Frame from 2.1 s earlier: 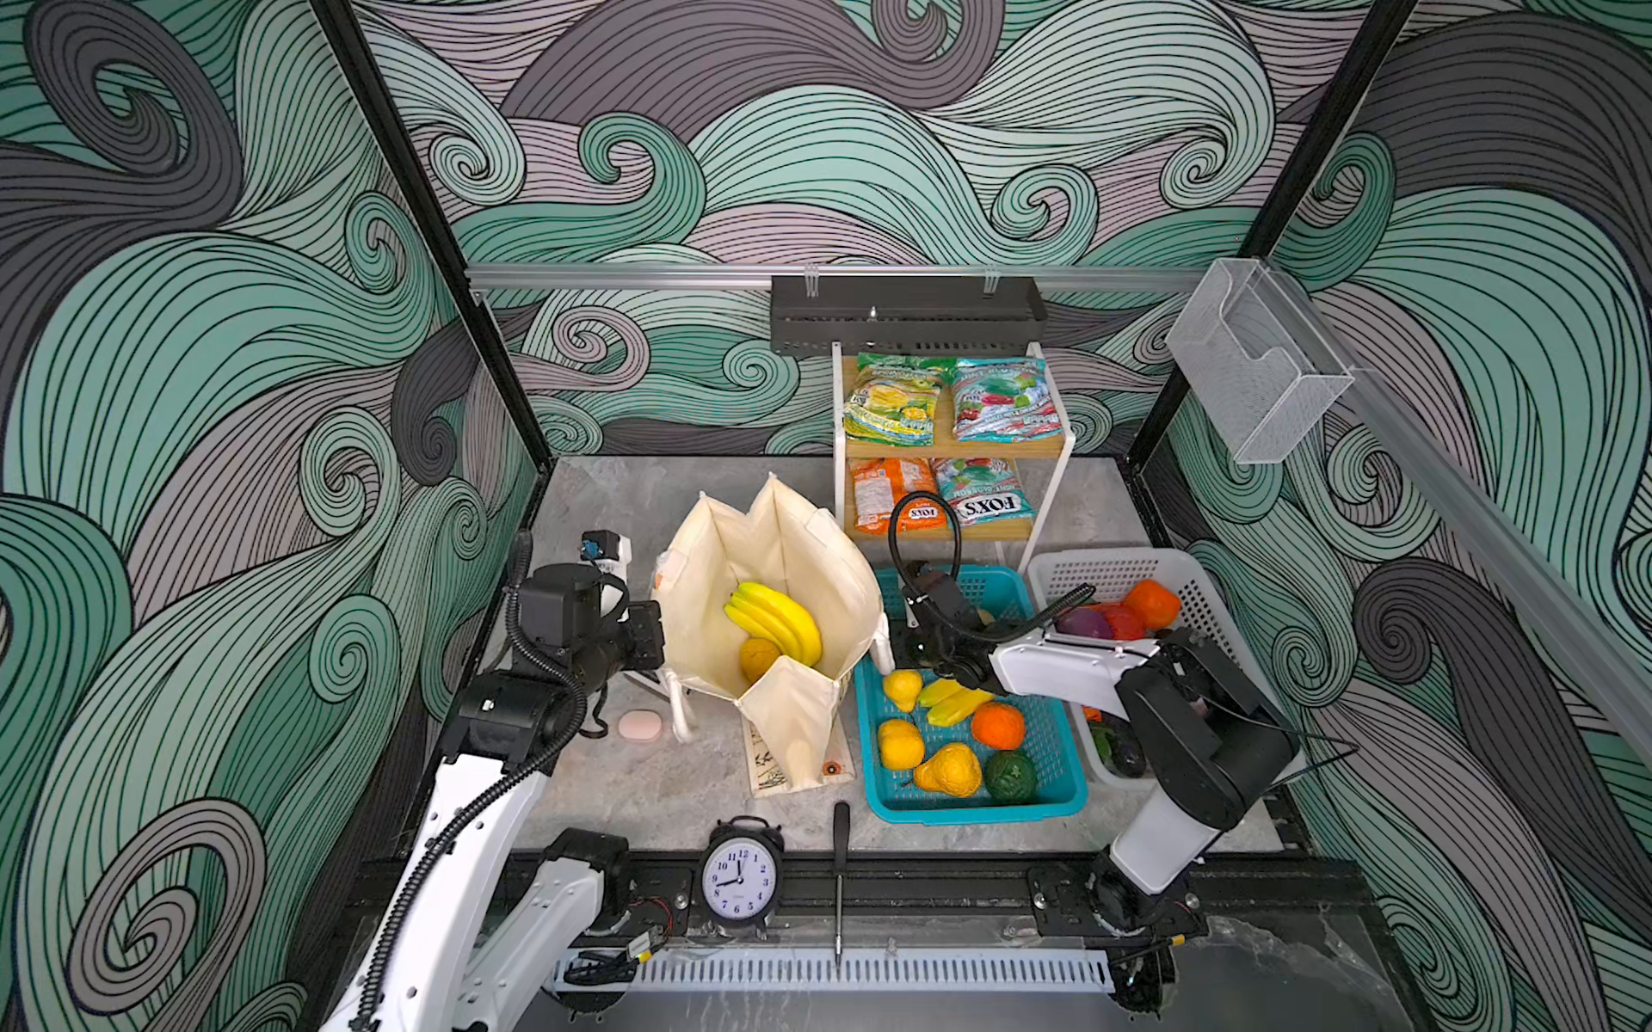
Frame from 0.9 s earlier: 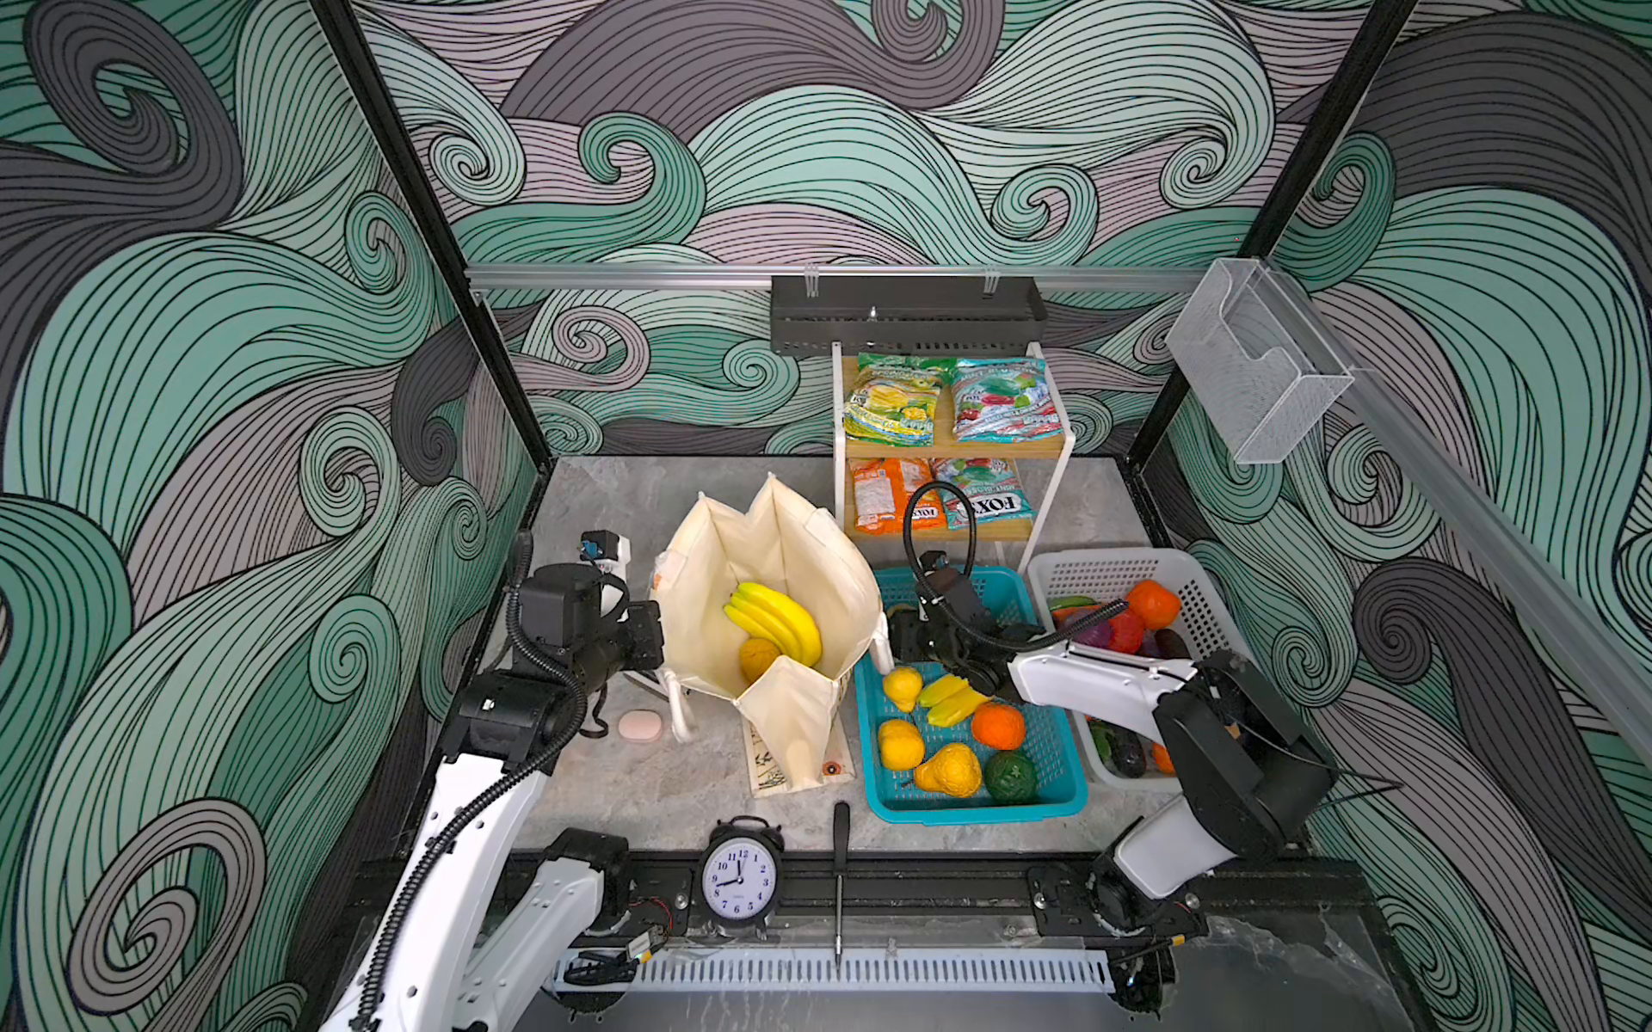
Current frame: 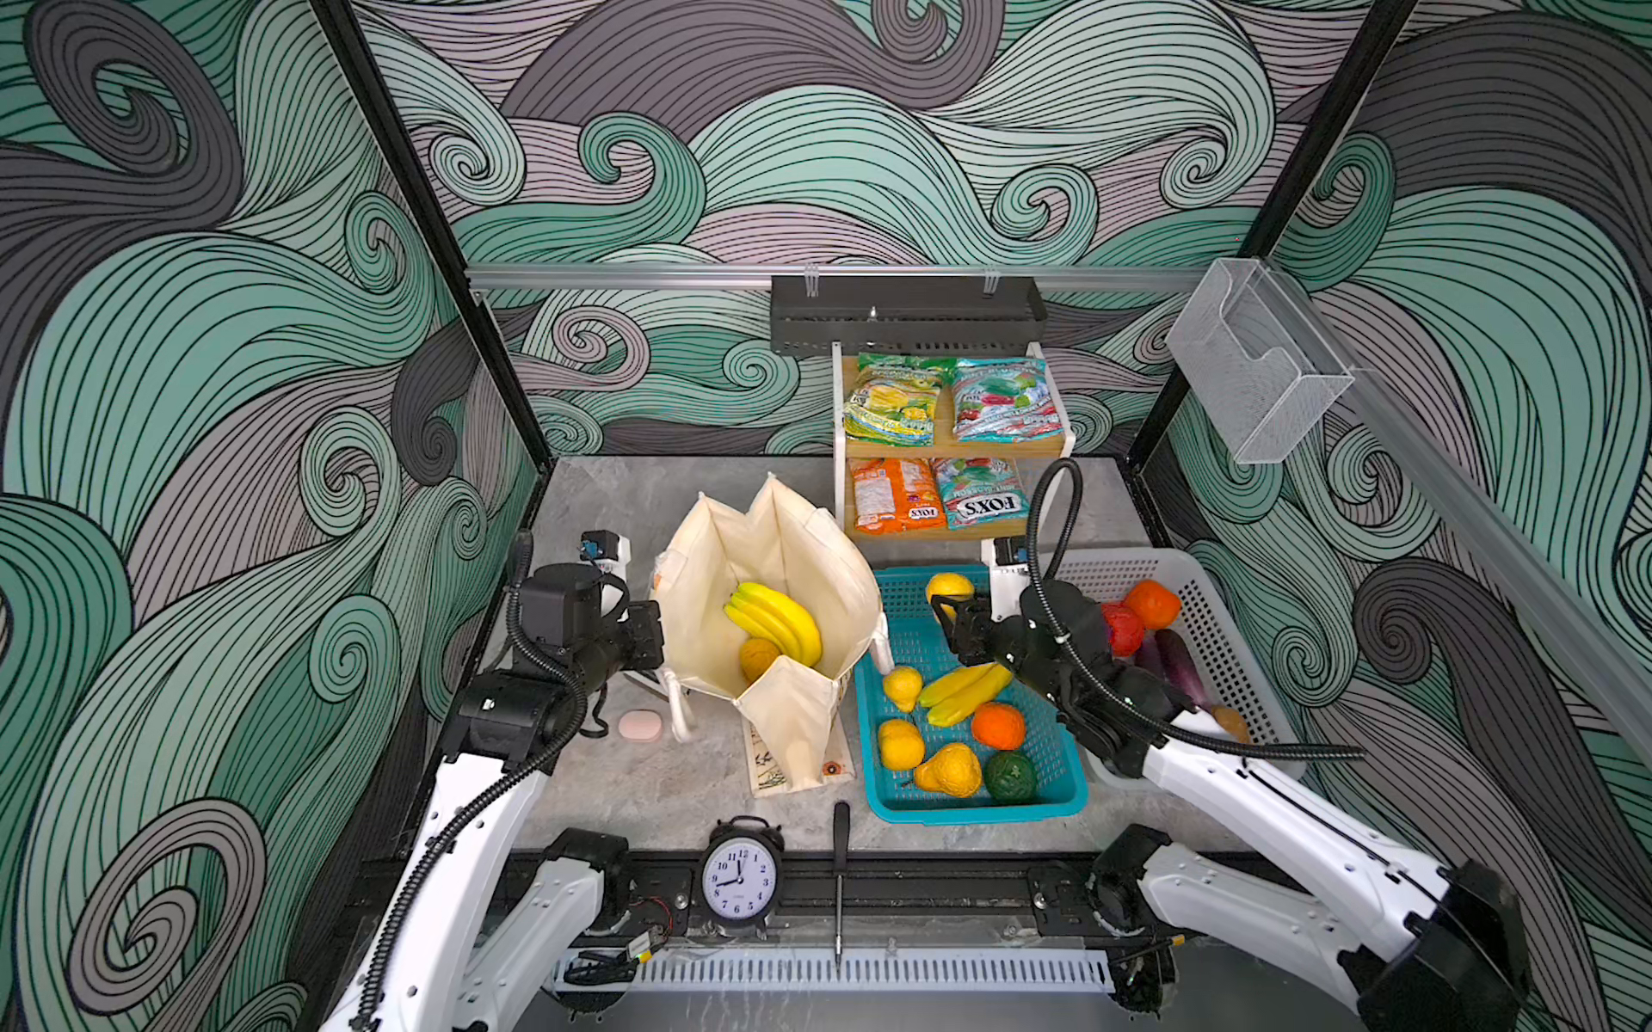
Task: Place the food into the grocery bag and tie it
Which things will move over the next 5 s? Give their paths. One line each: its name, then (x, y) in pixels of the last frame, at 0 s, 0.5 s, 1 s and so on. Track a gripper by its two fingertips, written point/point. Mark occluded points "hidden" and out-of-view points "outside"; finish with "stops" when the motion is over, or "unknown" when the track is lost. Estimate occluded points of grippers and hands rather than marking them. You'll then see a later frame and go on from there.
yellow lemon: (947, 593) (950, 570) (886, 568) (818, 581) (771, 599) (757, 626) (758, 649) hidden hidden hidden (738, 653)
robot's right gripper: (935, 600)/(964, 595) (936, 580)/(965, 571) (882, 574)/(909, 559) (802, 582)/(828, 565) (762, 619)/(788, 599) (750, 643)/(775, 624) (757, 667)/(780, 648) (754, 674)/(777, 655) (747, 672)/(771, 653) (742, 677)/(784, 644) (763, 618)/(821, 577)

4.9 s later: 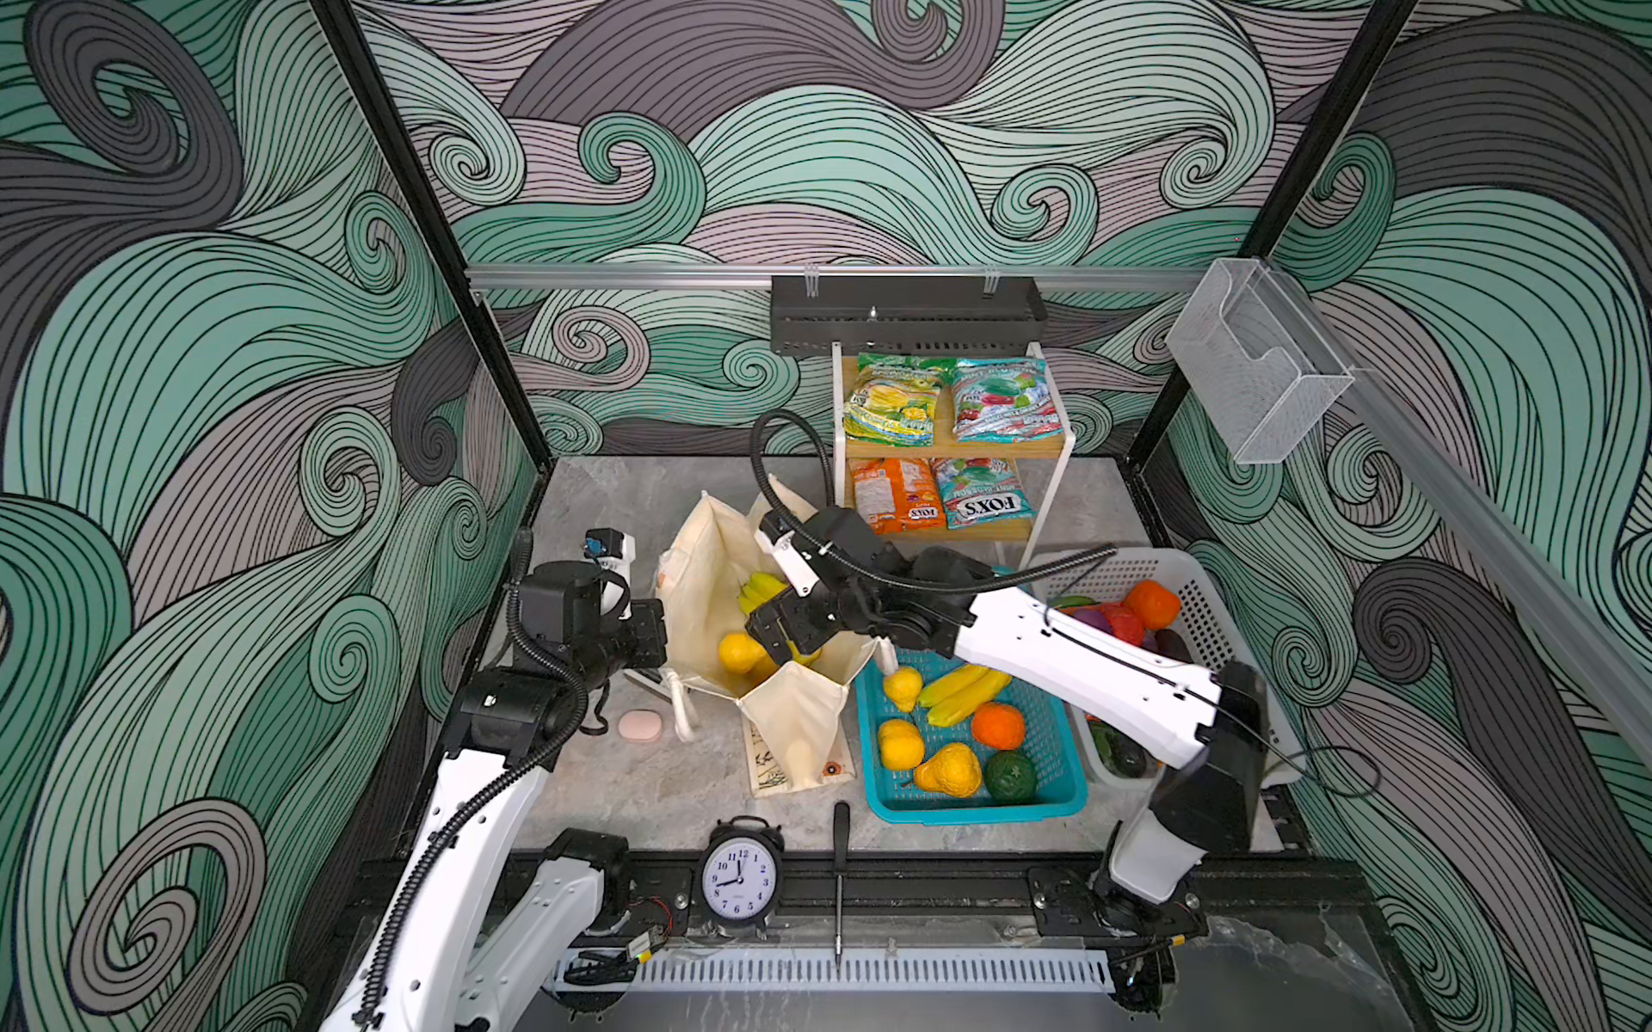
round orange-yellow fruit: (764, 655) (764, 654) (760, 651) (740, 628) stops
robot's left gripper: (660, 609)/(661, 609) (653, 612)/(681, 611) (671, 613)/(673, 613) (656, 570)/(658, 570) (657, 584)/(658, 583) (661, 595)/(663, 595) stops
robot's right gripper: (750, 629)/(806, 588) (824, 598)/(885, 564) (846, 600)/(860, 593) (843, 572)/(845, 571) (839, 574)/(841, 573) (826, 583)/(836, 578) (842, 577)/(905, 549) (941, 559)/(1008, 543) (953, 538)/(1013, 531) (912, 489)/(967, 487) (906, 429)/(946, 430)

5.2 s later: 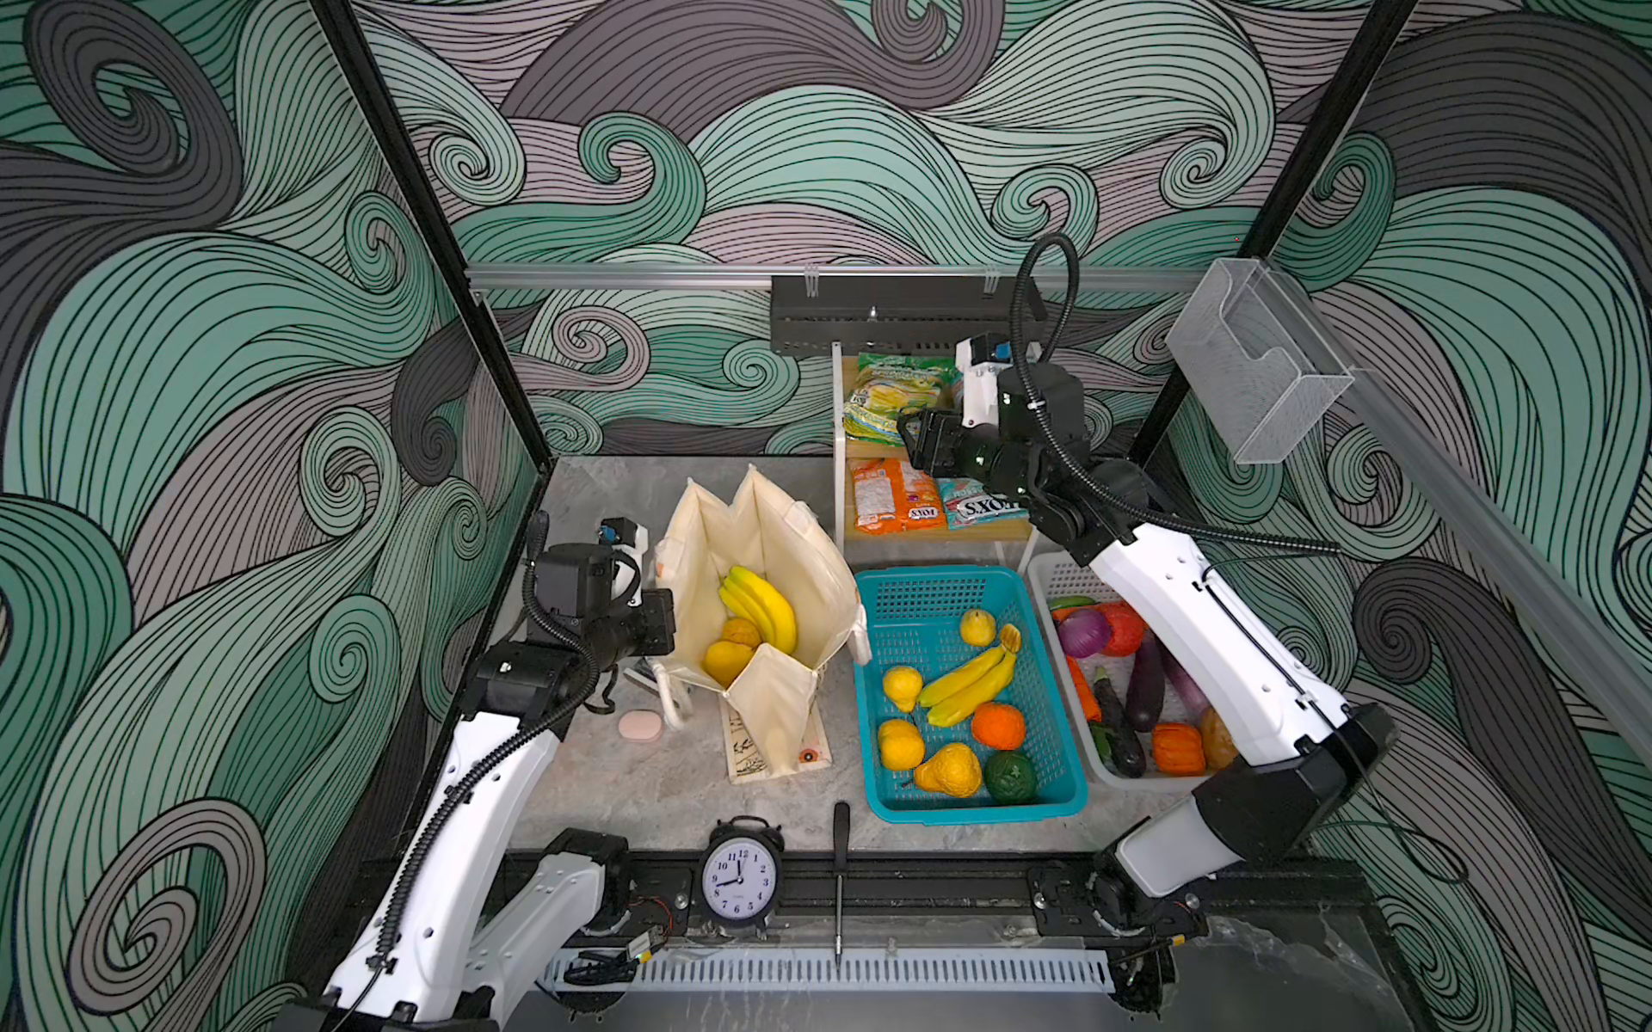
green and yellow candy packet: (893, 402) (893, 400) (894, 398) (895, 394) (885, 397) (867, 423) (818, 503) (759, 561) (726, 599) (725, 615) (745, 620)
robot's right gripper: (901, 421)/(938, 423) (897, 426)/(929, 428) (906, 421)/(916, 423) (906, 410)/(908, 410) (894, 386)/(895, 386) (877, 402)/(879, 401) (832, 475)/(833, 474) (750, 544)/(751, 543) (720, 582)/(721, 582) (723, 604)/(724, 603) (768, 600)/(769, 599)

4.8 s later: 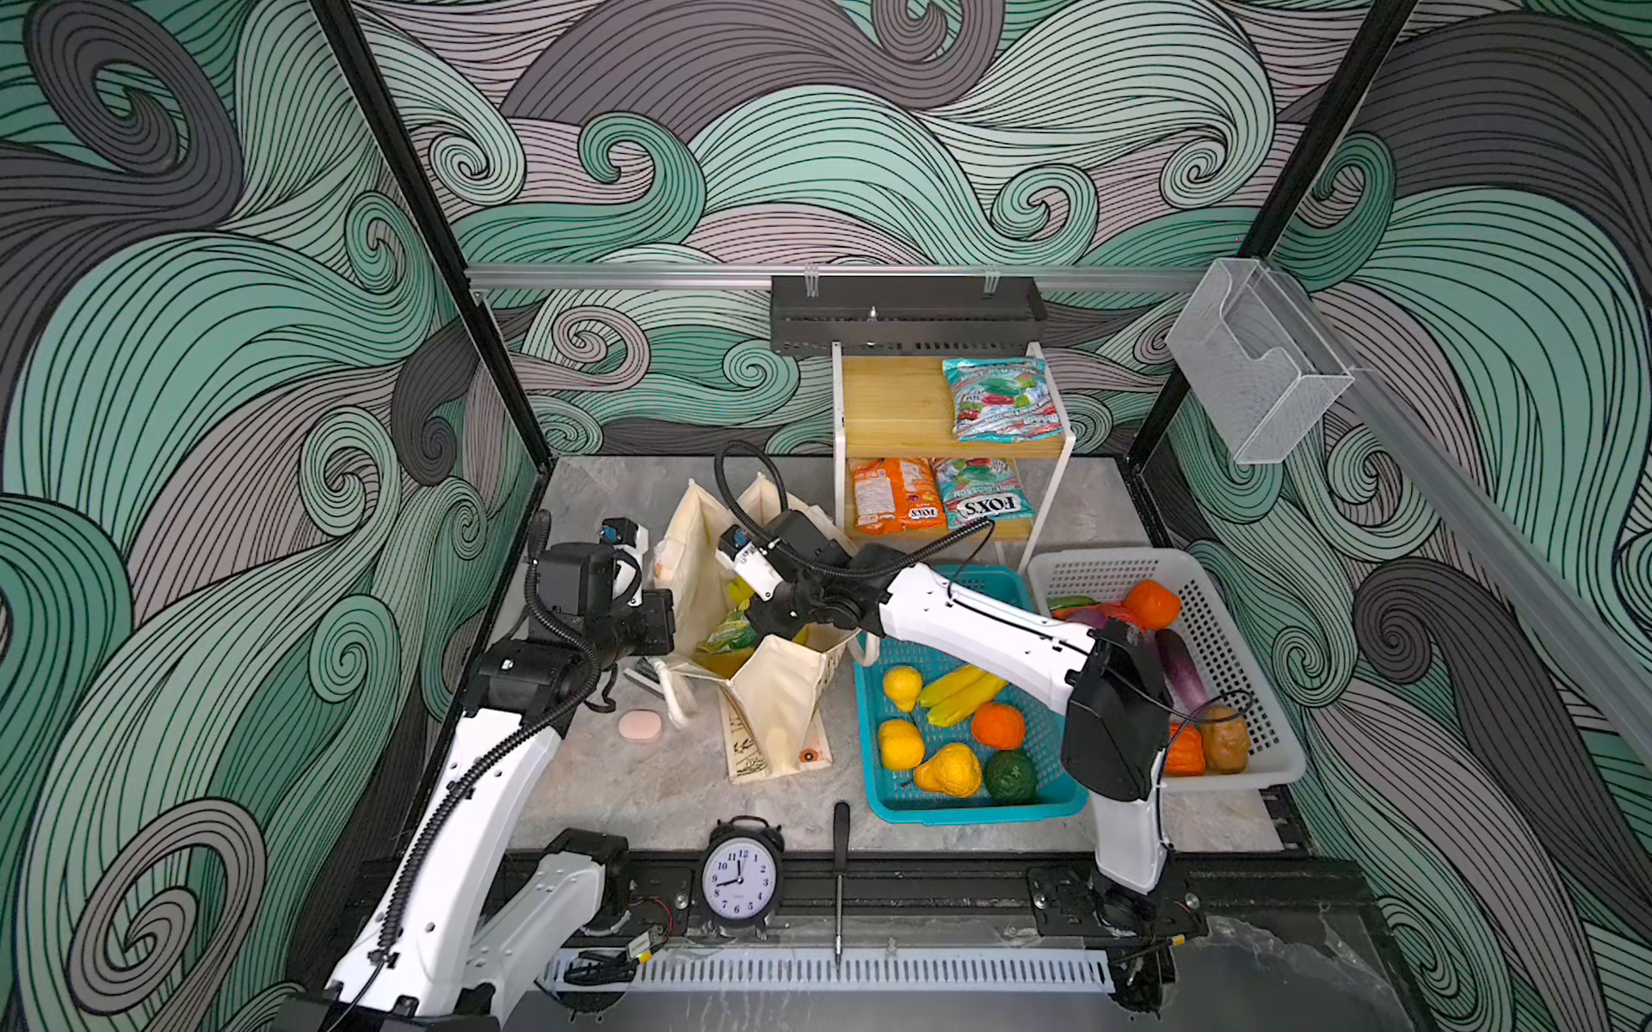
robot's right gripper: (752, 613)/(753, 612) (776, 597)/(777, 596) (769, 586)/(770, 585) (764, 580)/(766, 579) (751, 587)/(787, 565) (796, 522)/(862, 492) (946, 451)/(1004, 447) (1011, 417)/(1060, 432) (1017, 415)/(1063, 432) (1012, 402)/(1055, 418) (1014, 391)/(1064, 408)

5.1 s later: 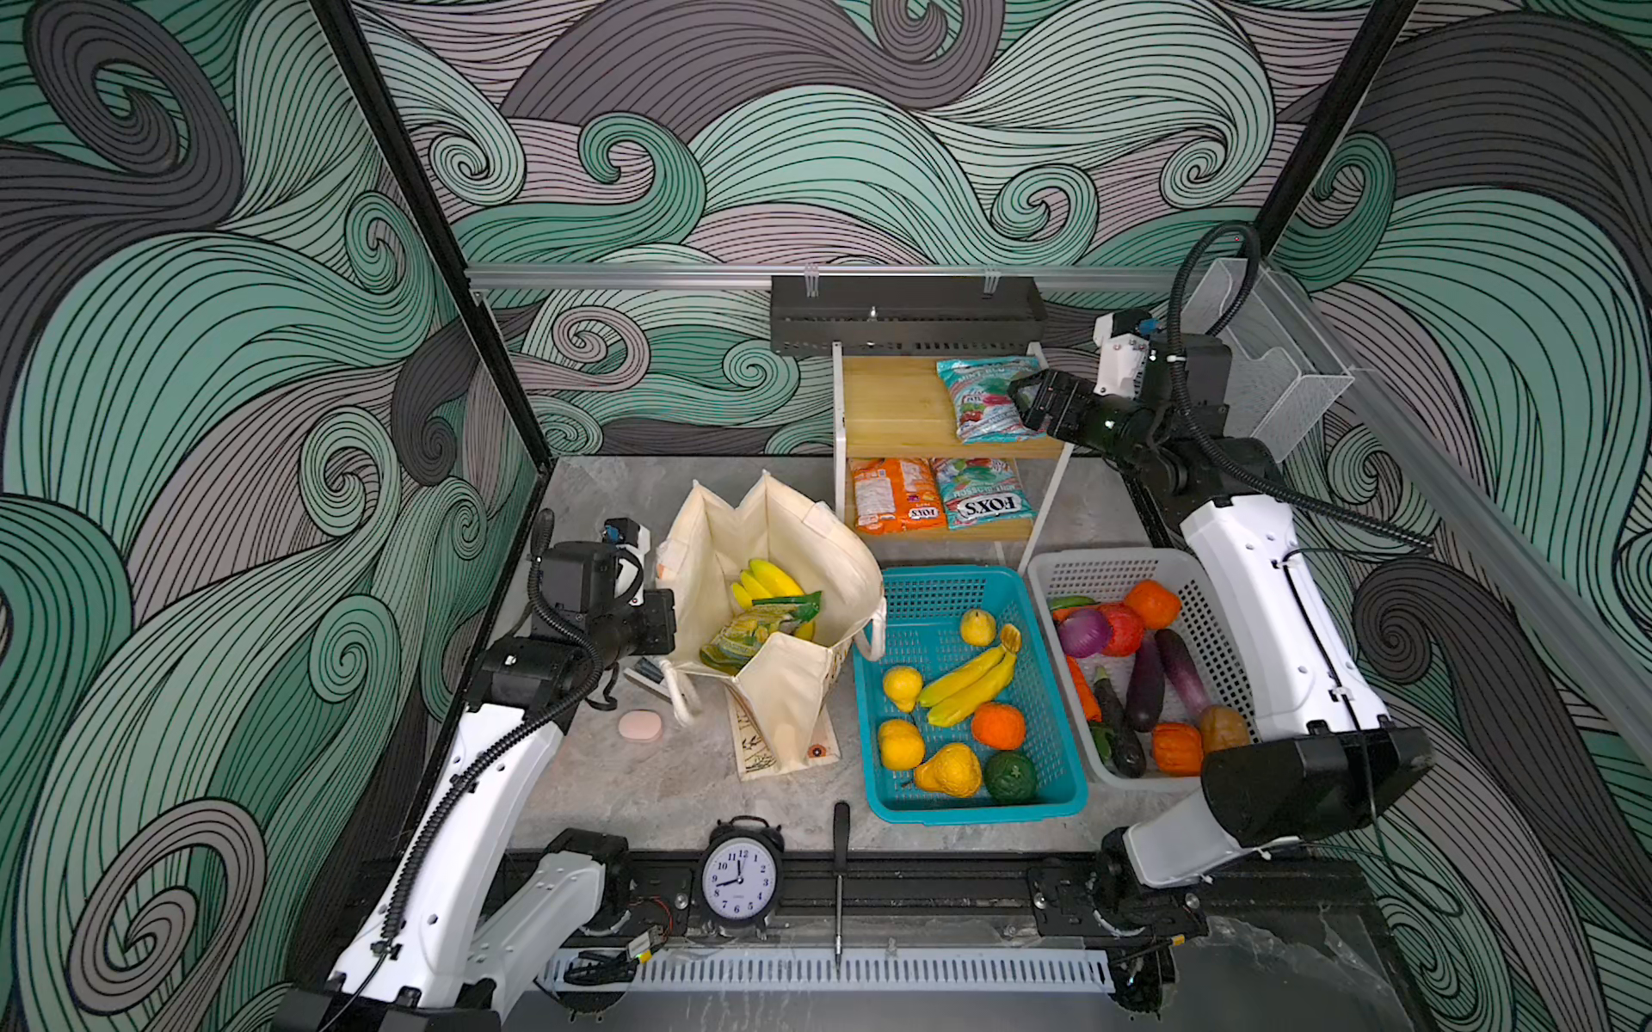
teal and red candy packet: (994, 400) (994, 400) (996, 402) (1004, 408) (958, 415) (847, 485) (767, 562) (741, 609) (749, 622) stops
robot's right gripper: (1013, 387)/(1062, 404) (999, 392)/(1034, 407) (1009, 412)/(1018, 416) (1019, 404)/(1020, 405) (968, 419)/(969, 419) (858, 494)/(859, 494) (777, 569)/(778, 568) (751, 617)/(752, 617) (758, 634)/(759, 633) (762, 648)/(763, 648) (777, 654)/(779, 653)

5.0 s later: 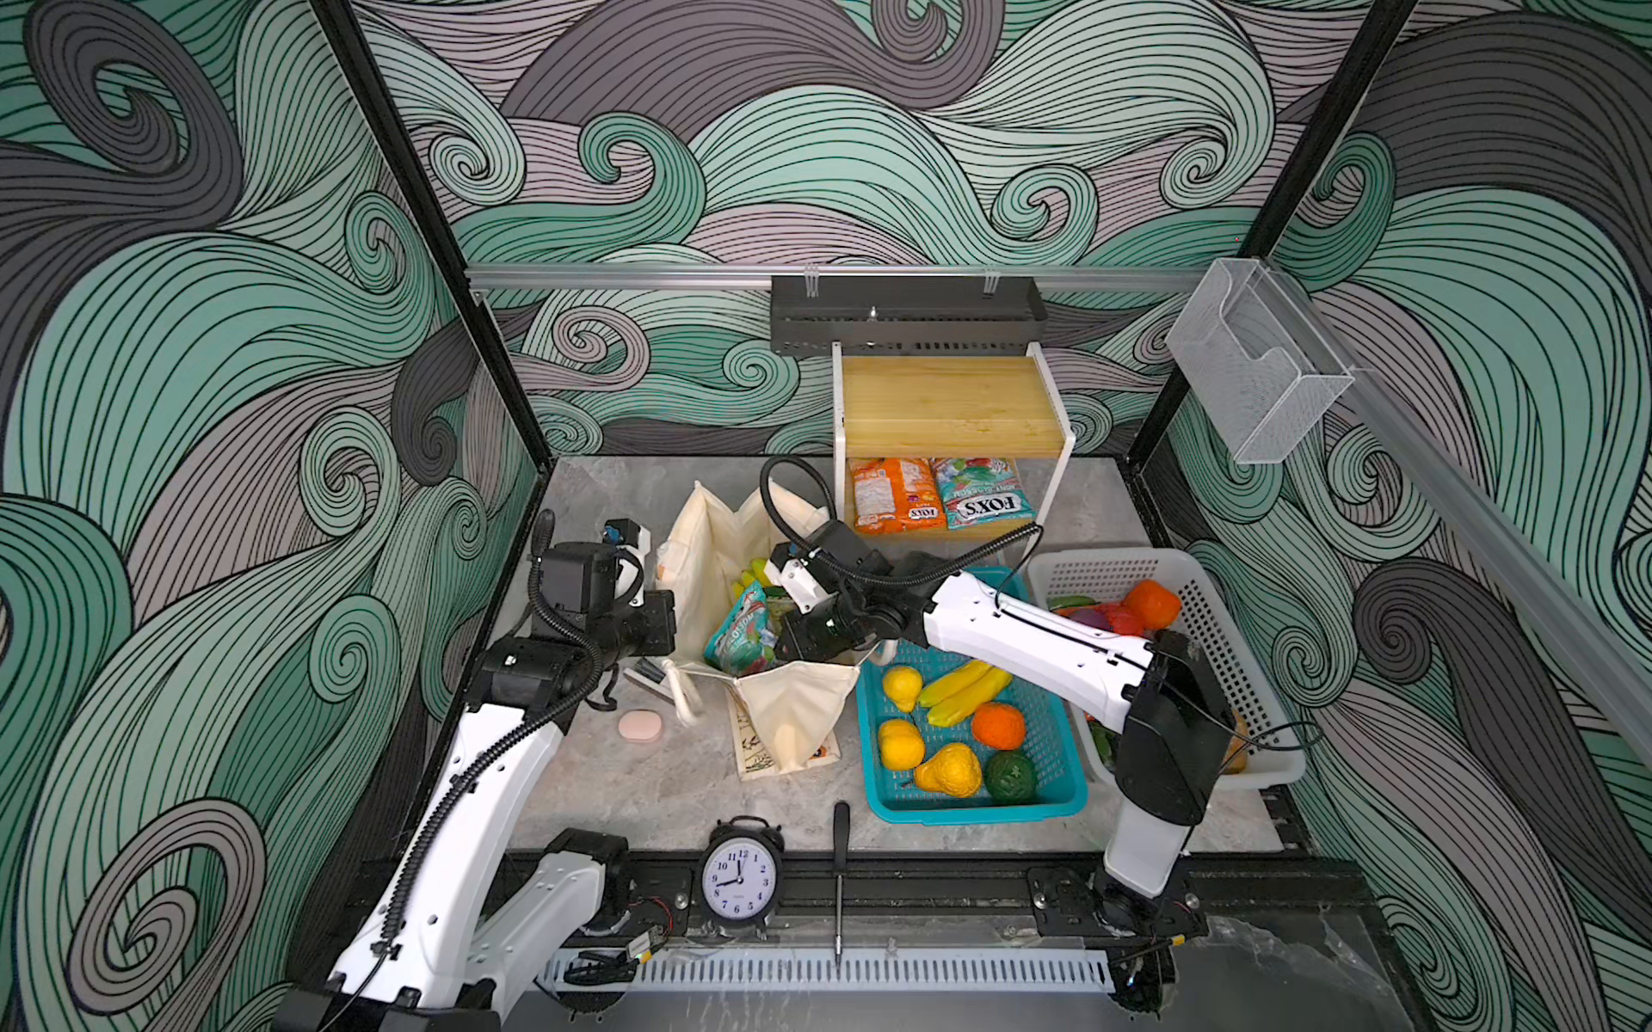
robot's right gripper: (777, 654)/(779, 653) (787, 652)/(802, 644) (790, 652)/(829, 627) (776, 620)/(826, 592) (805, 585)/(869, 553) (854, 591)/(874, 584) (861, 583)/(862, 583) (845, 583)/(847, 583) (836, 574)/(837, 573) (826, 570)/(868, 556) (954, 561)/(1022, 551)

